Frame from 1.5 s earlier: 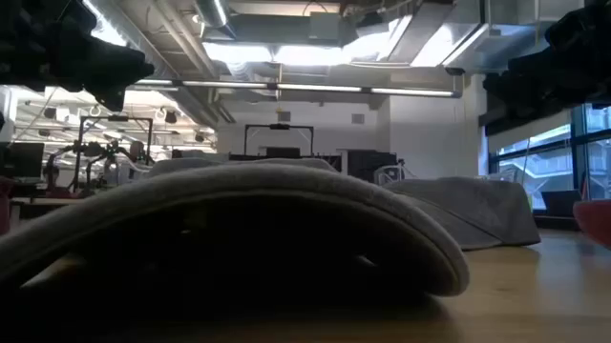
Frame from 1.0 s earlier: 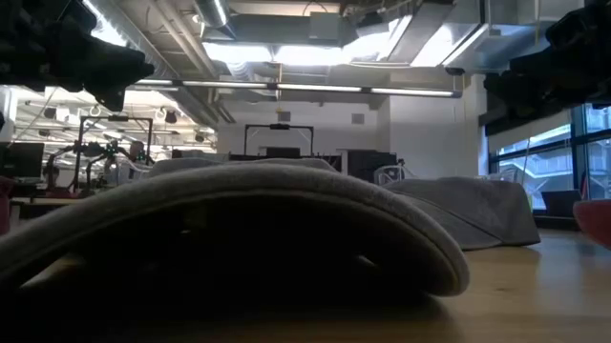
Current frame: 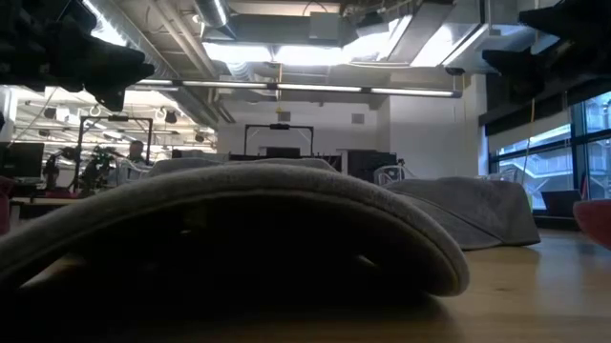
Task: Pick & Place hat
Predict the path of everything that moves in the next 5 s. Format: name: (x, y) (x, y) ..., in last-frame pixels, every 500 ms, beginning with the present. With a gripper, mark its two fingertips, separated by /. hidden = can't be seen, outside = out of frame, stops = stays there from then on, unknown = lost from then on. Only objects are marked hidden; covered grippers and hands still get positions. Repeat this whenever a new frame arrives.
gray baseball cap: (453, 213) (453, 213) (453, 213) (457, 215) (462, 216) (457, 180) (446, 119) (460, 113) (481, 150) (484, 166) (483, 171)
robot's right gripper: (522, 18)/(484, 55) (464, 73)/(461, 104) (438, 179)/(459, 187) (446, 235)/(464, 228) (457, 235)/(459, 234) (437, 159)/(438, 158) (428, 59)/(430, 59) (441, 62)/(443, 61) (472, 108)/(474, 107) (473, 129)/(481, 123) (456, 112)/(474, 101)

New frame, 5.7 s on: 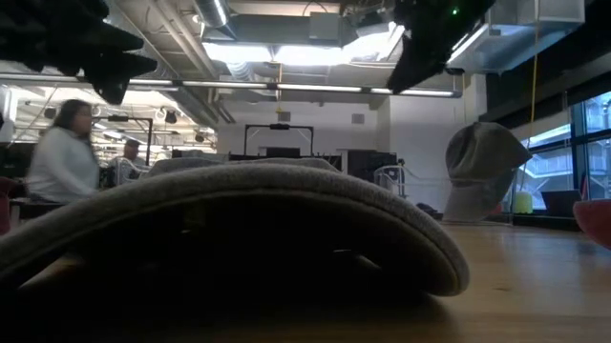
red baseball cap: (3, 204) (3, 204) (3, 204) (4, 205) (6, 206) (8, 205) (28, 185) (115, 108) (199, 57) (168, 105) (160, 145)
gray baseball cap: (229, 233) (229, 233) (229, 233) (229, 233) (229, 233) (229, 233) (233, 234) (252, 234) (259, 233) stops
robot's left gripper: (157, 65)/(144, 47) (133, 67)/(111, 48) (64, 84)/(19, 48) outside outside outside outside (125, 19)/(123, 14) (196, 20)/(197, 19) (176, 65)/(178, 65) (175, 108)/(177, 109)
robot's right gripper: (386, 88)/(391, 93) (384, 58)/(374, 77) (381, 70)/(376, 83) (384, 75)/(379, 88) (387, 79)/(381, 92) (390, 84)/(384, 96) (395, 91)/(388, 101) (402, 100)/(393, 108) (401, 100)/(393, 108) (395, 105)/(389, 111) (394, 105)/(389, 111)

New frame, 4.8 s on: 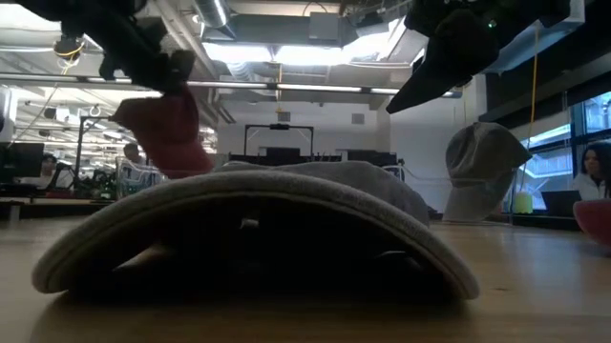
red baseball cap: (164, 133) (154, 162) (149, 168) stops
gray baseball cap: hidden hidden hidden hidden hidden hidden hidden hidden (268, 126) (303, 54) (306, 41)
robot's left gripper: (175, 93)/(177, 93) (165, 126)/(167, 126) (160, 129)/(165, 130) (150, 124)/(165, 128) (205, 96)/(214, 92) (231, 135)/(232, 136) (228, 182)/(225, 190) (229, 191)/(229, 192) (271, 107)/(271, 107) (293, 32)/(293, 31) (293, 27)/(293, 27)
robot's right gripper: (394, 105)/(389, 111) (394, 106)/(389, 111) (395, 107)/(390, 111) (396, 108)/(390, 113) (396, 108)/(390, 112) (391, 102)/(387, 108) (391, 102)/(387, 108) (391, 101)/(387, 108) (371, 81)/(377, 96) (376, 51)/(382, 79) (329, 62)/(339, 77)

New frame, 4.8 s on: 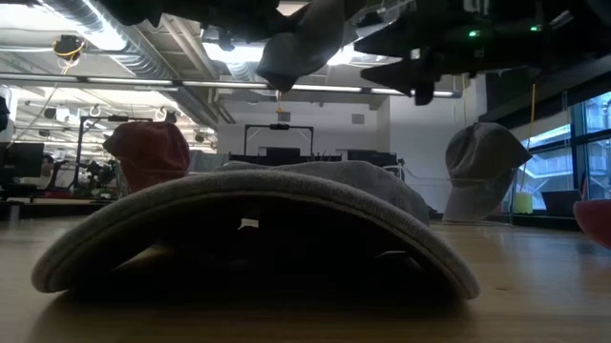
gray baseball cap: (305, 42) (307, 39) (309, 33) (309, 30) (302, 34) (337, 51) (382, 70) (427, 89) (441, 141) (459, 162) (466, 170)
robot's left gripper: (294, 28)/(294, 28) (293, 23)/(293, 23) (295, 13)/(295, 13) (296, 10)/(296, 10) (295, 12)/(296, 11) (275, 50)/(283, 47) (269, 70)/(277, 68) (268, 73)/(276, 70) (265, 80)/(273, 78) stops
robot's right gripper: (355, 50)/(362, 75) (301, 58)/(318, 76) (309, 35)/(325, 57) (316, 38)/(321, 45) (315, 37)/(317, 39) (326, 24)/(327, 26) (407, 15)/(407, 17) (422, 34)/(423, 35) (429, 108)/(430, 109) (457, 126)/(458, 126) (467, 125)/(472, 120)

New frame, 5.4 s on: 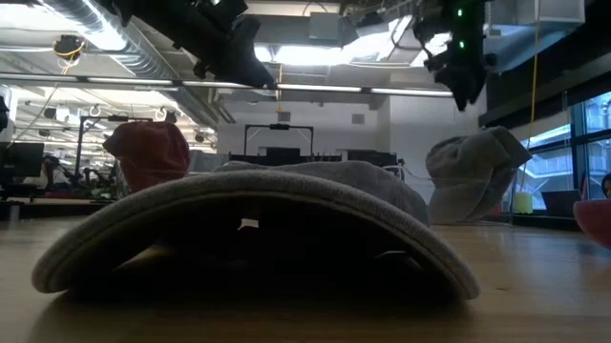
red baseball cap: (597, 221) (597, 221) (597, 221) (597, 221) (597, 221) (597, 221) (591, 219) (534, 135) (452, 105) (366, 93) (308, 82)
robot's left gripper: (264, 85)/(272, 83) (270, 84)/(277, 80) (275, 84)/(280, 79) (274, 86)/(279, 81) (274, 85)/(279, 81) (274, 85)/(279, 81) (274, 85)/(279, 81) (274, 84)/(279, 79) (281, 75)/(286, 65) (285, 65)/(287, 48) (286, 58)/(289, 32)
robot's right gripper: (462, 111)/(472, 104) (413, 58)/(423, 65) (479, 91)/(475, 108) outside outside outside outside (582, 109)/(582, 109) (430, 78)/(429, 77) (382, 70)/(381, 69) (336, 47)/(336, 47)

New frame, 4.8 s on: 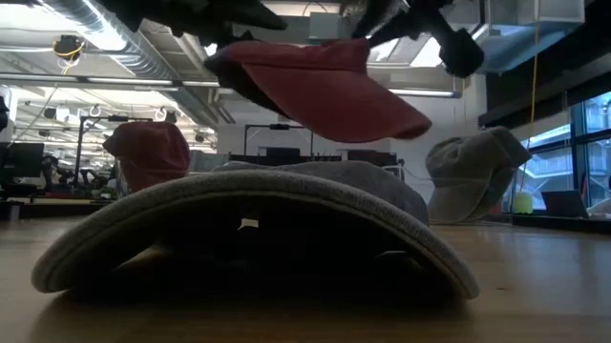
red baseball cap: (315, 86) (298, 76) (298, 75) (296, 72) (286, 100) (271, 91) (240, 95) (223, 108) (213, 105) (190, 135) (179, 154)
robot's left gripper: (285, 53)/(285, 29) (286, 54)/(287, 24) (285, 45)/(284, 18) (284, 37)/(284, 35) (285, 42)/(285, 39) (287, 34)/(287, 32) (256, 49)/(257, 48) (234, 71)/(235, 70) (230, 61)/(231, 60) (215, 94)/(216, 93) (193, 120)/(194, 120)
robot's right gripper: (348, 58)/(348, 58) (330, 45)/(329, 44) (324, 42)/(323, 42) (322, 39)/(322, 39) (340, 65)/(330, 49) (436, 89)/(410, 86) (451, 112)/(429, 110) (449, 100)/(435, 104) (444, 132)/(436, 132) (440, 136)/(432, 136) (440, 137)/(432, 136)

